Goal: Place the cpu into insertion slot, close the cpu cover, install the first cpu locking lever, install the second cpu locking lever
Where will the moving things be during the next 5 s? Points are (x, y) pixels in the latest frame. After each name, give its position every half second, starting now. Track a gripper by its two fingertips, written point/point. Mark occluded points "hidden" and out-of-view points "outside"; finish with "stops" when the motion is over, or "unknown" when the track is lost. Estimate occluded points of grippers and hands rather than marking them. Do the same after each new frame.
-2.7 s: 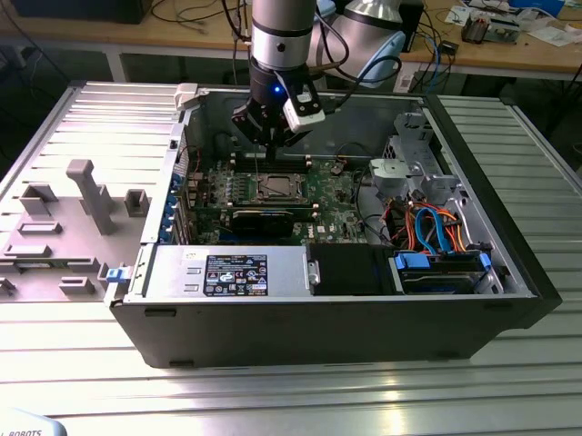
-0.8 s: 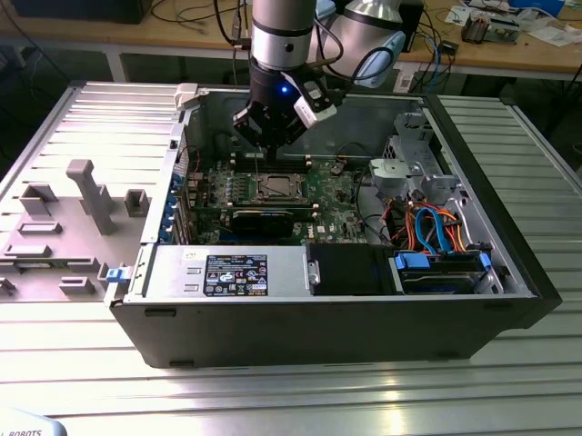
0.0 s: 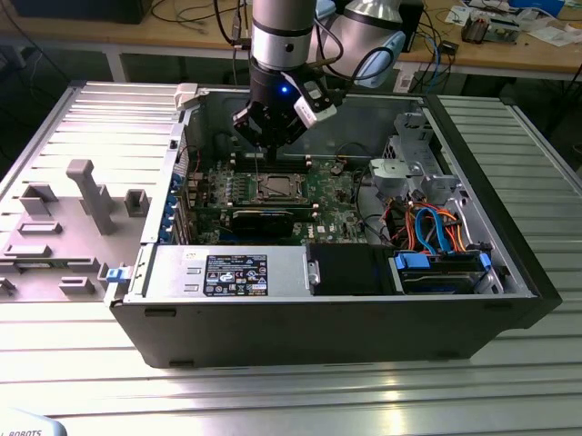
gripper: (271, 162)/(270, 162) (271, 162)/(270, 162) (271, 162)/(270, 162) (271, 163)/(270, 163) (271, 163)/(270, 163) (267, 163)/(266, 163) (260, 163)/(260, 163) stops

